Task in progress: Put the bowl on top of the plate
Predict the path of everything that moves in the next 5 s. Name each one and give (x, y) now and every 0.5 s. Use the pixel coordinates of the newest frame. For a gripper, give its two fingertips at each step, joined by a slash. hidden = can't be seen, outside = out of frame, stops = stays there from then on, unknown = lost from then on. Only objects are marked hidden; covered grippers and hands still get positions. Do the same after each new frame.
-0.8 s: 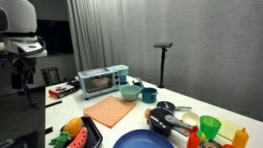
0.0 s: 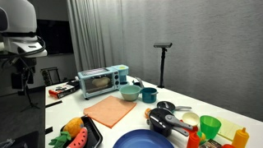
gripper: (22, 94)/(31, 84) (41, 92)/(46, 82) (71, 88)/(73, 81) (92, 88)/(90, 81) (93, 87)/(91, 81) (107, 87)/(106, 80) (123, 90)/(120, 84) (125, 93)/(124, 87) (126, 95)/(126, 89) (127, 99)/(127, 93) (129, 99)/(129, 97)

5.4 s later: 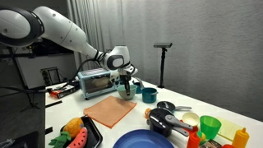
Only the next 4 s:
mint green bowl: (127, 92) (129, 92) (125, 97) (124, 105) (132, 112) (137, 125) (137, 133) (138, 137) (137, 138)
gripper: (129, 96)/(129, 95) (132, 97)/(132, 96) (129, 102)/(129, 101) (126, 111)/(126, 111) (130, 122)/(131, 121) (128, 139)/(129, 138) outside/(124, 146) outside/(135, 138) (133, 107)/(139, 93)

